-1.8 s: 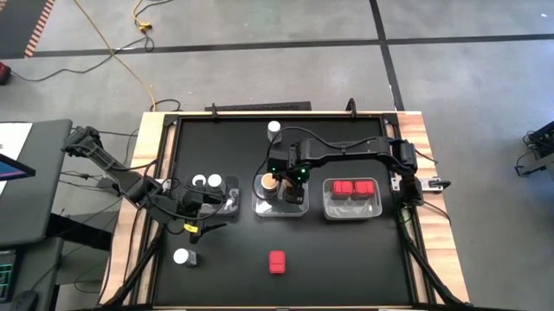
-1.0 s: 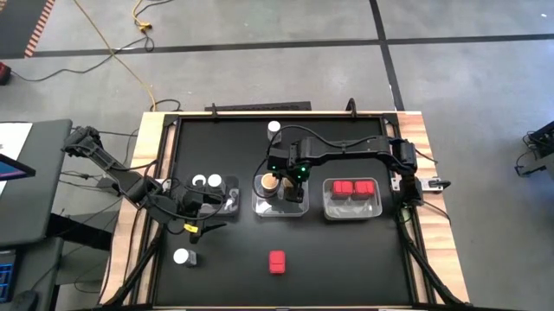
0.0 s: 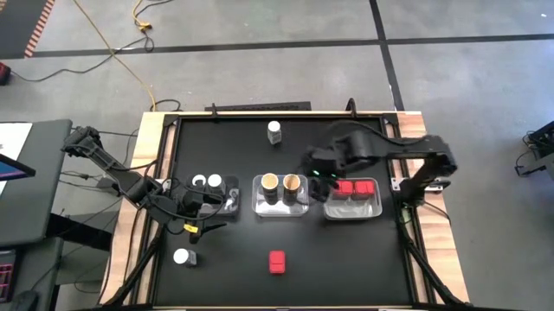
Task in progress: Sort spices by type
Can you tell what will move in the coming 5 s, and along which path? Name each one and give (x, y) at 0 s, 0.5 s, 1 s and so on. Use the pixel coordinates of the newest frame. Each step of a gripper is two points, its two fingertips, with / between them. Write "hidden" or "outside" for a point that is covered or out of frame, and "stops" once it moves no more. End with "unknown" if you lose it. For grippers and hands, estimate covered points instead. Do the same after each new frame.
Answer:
robot's left gripper: (226, 204)/(225, 225) (226, 205)/(226, 225) (229, 196)/(231, 214) (224, 202)/(227, 223) (199, 237)/(199, 260) (183, 244)/(183, 267) stops
robot's right gripper: (313, 186)/(323, 165) (347, 215)/(364, 199) (348, 223)/(363, 210) (340, 217)/(351, 202) (336, 212)/(348, 199) stops

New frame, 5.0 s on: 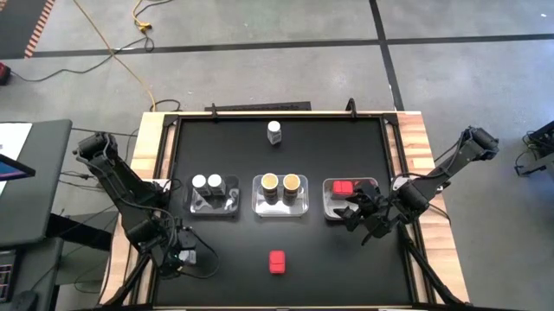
white-capped spice jar: (185, 257) (185, 256) (185, 255) (185, 255) (185, 255) (189, 252) (197, 244) (203, 221) (202, 207) stops
robot's left gripper: (183, 245)/(181, 266) (183, 242)/(181, 263) (184, 244)/(183, 265) (184, 244)/(183, 265) (184, 247)/(183, 261) (184, 248)/(184, 260) (192, 246)/(192, 258) (199, 214)/(199, 226) (198, 196)/(196, 208) stops

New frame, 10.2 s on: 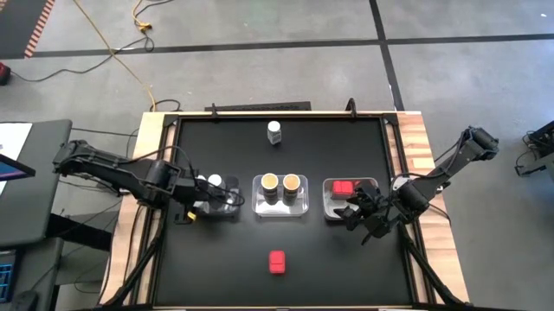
robot's left gripper: (200, 197)/(198, 211) (200, 194)/(197, 209) (207, 191)/(204, 206) (216, 191)/(213, 207) (228, 202)/(225, 216) (210, 190)/(206, 205) (206, 187)/(203, 202) stops
robot's right gripper: (334, 211)/(346, 200) (334, 211)/(346, 200) (333, 209)/(345, 198) (327, 203)/(340, 193) (321, 222)/(330, 205) (293, 231)/(310, 216) (272, 248)/(295, 241) (272, 261)/(295, 257) (264, 266)/(287, 260) (267, 268)/(289, 263) (271, 263)/(288, 259)

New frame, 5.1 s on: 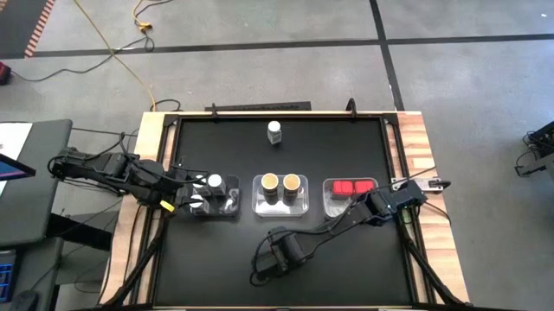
robot's right gripper: (273, 262)/(289, 258) (292, 260)/(306, 251) (298, 247)/(305, 239) (292, 244)/(305, 234) (283, 249)/(303, 234) (281, 260)/(299, 245) (282, 267)/(299, 252) (287, 267)/(299, 257) (299, 260)/(310, 248) (304, 222)/(310, 207) (356, 207)/(360, 192)

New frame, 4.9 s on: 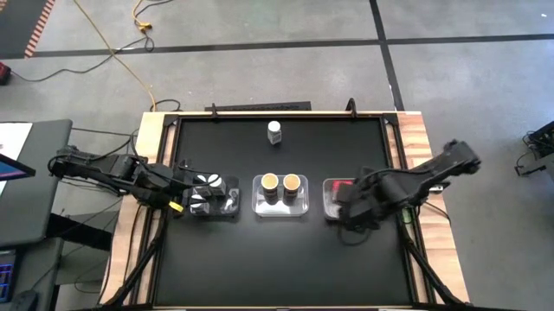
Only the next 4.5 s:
robot's right gripper: (348, 206)/(352, 190) (379, 211)/(378, 196) (370, 213)/(369, 198) stops

